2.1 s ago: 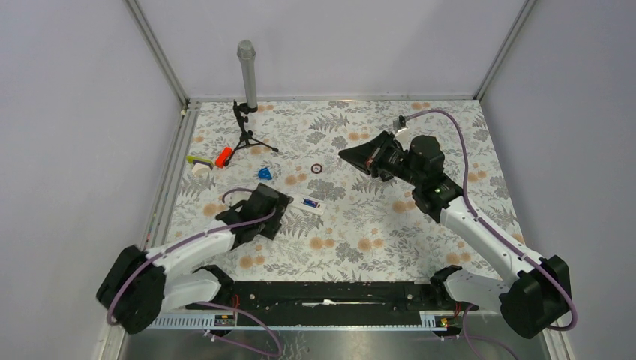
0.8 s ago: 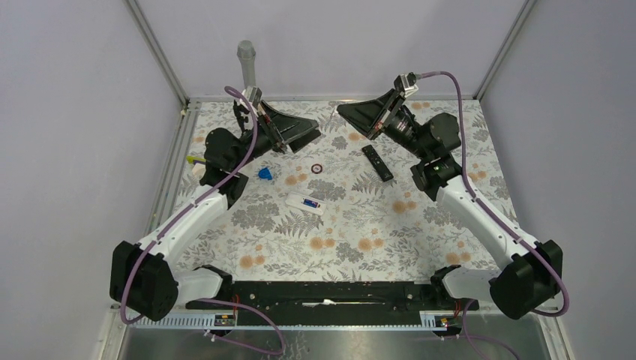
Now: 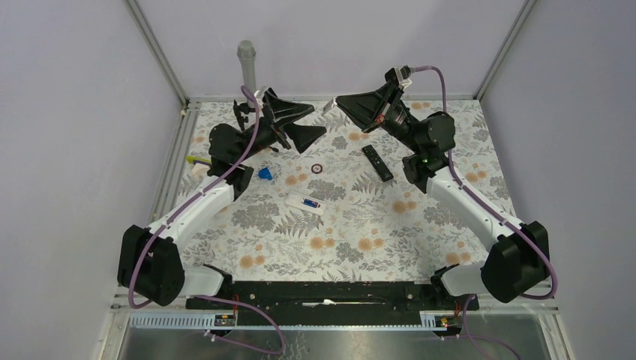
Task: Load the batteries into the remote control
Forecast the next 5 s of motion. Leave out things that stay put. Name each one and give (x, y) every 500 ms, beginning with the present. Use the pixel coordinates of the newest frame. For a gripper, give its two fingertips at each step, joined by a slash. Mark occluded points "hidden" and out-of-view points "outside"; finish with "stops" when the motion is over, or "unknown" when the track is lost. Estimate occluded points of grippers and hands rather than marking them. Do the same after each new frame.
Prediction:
white battery cover: (329, 105) (323, 111) (324, 118) (322, 135) (319, 153) (319, 155) (319, 155) (320, 166) (317, 190) (310, 201) (307, 201)
robot's left gripper: (326, 126)/(314, 106) (326, 122)/(316, 108) (323, 116)/(320, 113) (316, 122)/(316, 121) (316, 145)/(317, 145) (317, 147)/(317, 147) (317, 148)/(317, 148) (315, 156)/(318, 148) (284, 186)/(300, 171) (273, 209)/(290, 194) (276, 208)/(291, 196)
robot's right gripper: (336, 98)/(336, 98) (331, 105)/(331, 105) (332, 111)/(332, 111) (350, 115)/(342, 127) (325, 148)/(332, 156) (325, 153)/(329, 156) (324, 152)/(326, 154) (324, 157)/(325, 158) (327, 189)/(328, 190) (316, 205)/(317, 206) (313, 200)/(314, 201)

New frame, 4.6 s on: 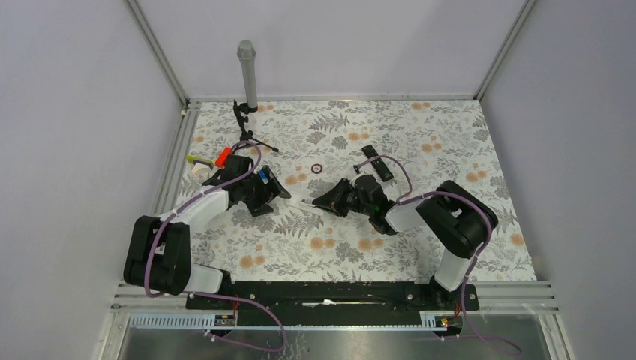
robot's left gripper: (273, 209)/(290, 196) (277, 208)/(292, 196) (280, 210)/(292, 198) stops
robot's right gripper: (314, 201)/(314, 203) (313, 200)/(314, 201) (314, 202)/(315, 203) (313, 202)/(314, 203) (313, 201)/(314, 202) (313, 202)/(314, 203) (313, 202)/(314, 204) (313, 202)/(316, 206) (311, 199)/(319, 208) (314, 198)/(325, 208) (305, 191)/(320, 186)

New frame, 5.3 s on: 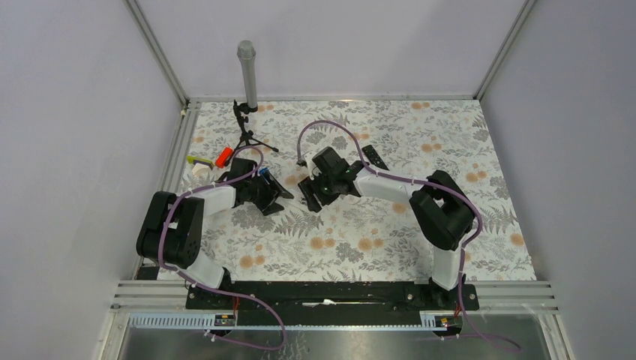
robot's right gripper: (310, 208)/(323, 198) (307, 211)/(318, 199) (306, 206)/(313, 198) (306, 203)/(311, 198) (302, 204)/(313, 196) (308, 210)/(318, 198) (311, 209)/(317, 201) (312, 207)/(316, 202) stops

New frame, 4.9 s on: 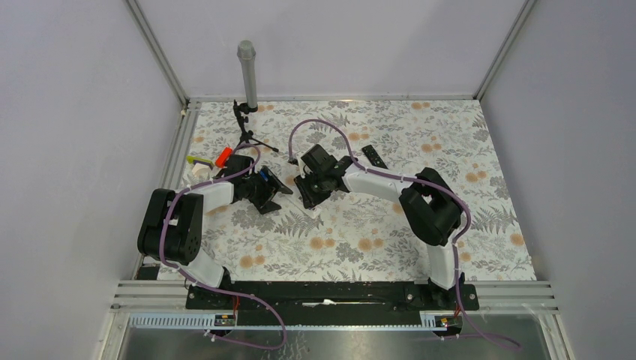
white battery cover: hidden hidden hidden (308, 206) (308, 206) (308, 206) (308, 206) (308, 203) (307, 201) (306, 200) (309, 191)
robot's left gripper: (280, 206)/(291, 192) (280, 206)/(291, 192) (280, 206)/(291, 192) (280, 206)/(291, 192) (280, 206)/(291, 192) (280, 206)/(291, 192) (280, 206)/(290, 193) (280, 206)/(290, 193) (280, 206)/(290, 194) (280, 206)/(290, 193) (267, 199)/(283, 184)
robot's right gripper: (306, 206)/(311, 203) (307, 208)/(312, 204) (307, 208)/(313, 204) (307, 208)/(313, 204) (306, 206)/(316, 200) (308, 205)/(317, 199) (306, 202)/(316, 195) (302, 203)/(314, 196) (306, 202)/(311, 199) (305, 201)/(309, 198) (312, 183)/(316, 184)

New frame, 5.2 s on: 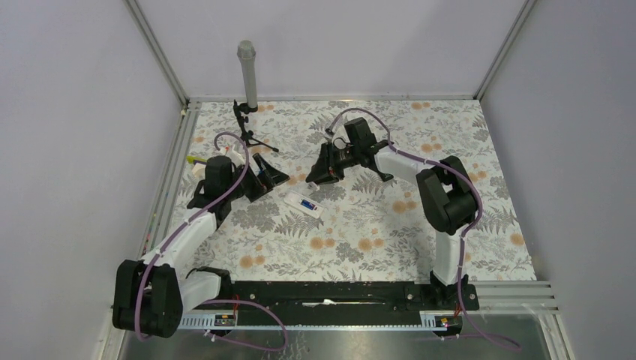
white battery cover: (310, 187) (307, 181) (304, 179) (300, 180) (298, 181) (297, 182) (297, 183) (294, 184) stops
robot's left gripper: (272, 187)/(288, 177) (292, 183)/(298, 165) (294, 185)/(298, 166) (294, 177)/(297, 165) (293, 177)/(296, 168) (292, 177)/(294, 171) (291, 178)/(293, 172) (290, 181)/(292, 176) stops
robot's right gripper: (307, 181)/(310, 183) (304, 177)/(305, 180) (299, 176)/(301, 177) (296, 179)/(298, 181) (293, 176)/(294, 179) (292, 179)/(294, 182) (291, 179)/(296, 185) (294, 177)/(301, 182) (290, 190)/(302, 186) stops

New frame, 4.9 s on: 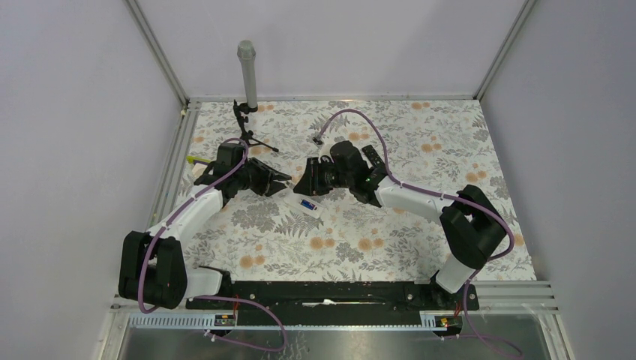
white battery cover: (290, 185) (291, 186) (293, 171) (292, 173) (291, 172) (290, 169) (290, 168) (289, 171) (306, 192) (310, 199) (306, 202)
robot's left gripper: (287, 183)/(289, 178) (282, 190)/(290, 166) (279, 167)/(290, 155) (289, 169)/(290, 165) (288, 167)/(288, 167) (286, 162)/(286, 161) (286, 161)/(286, 160) (286, 163)/(286, 163) (279, 183)/(288, 166) (273, 207)/(285, 190) (275, 209)/(287, 193)
robot's right gripper: (294, 190)/(298, 189) (295, 189)/(296, 189) (299, 174)/(300, 175) (295, 172)/(295, 172) (294, 170)/(297, 175) (295, 166)/(298, 170) (294, 167)/(296, 171) (295, 168)/(295, 169) (311, 191)/(312, 192) (316, 200)/(316, 201) (311, 203)/(312, 204)

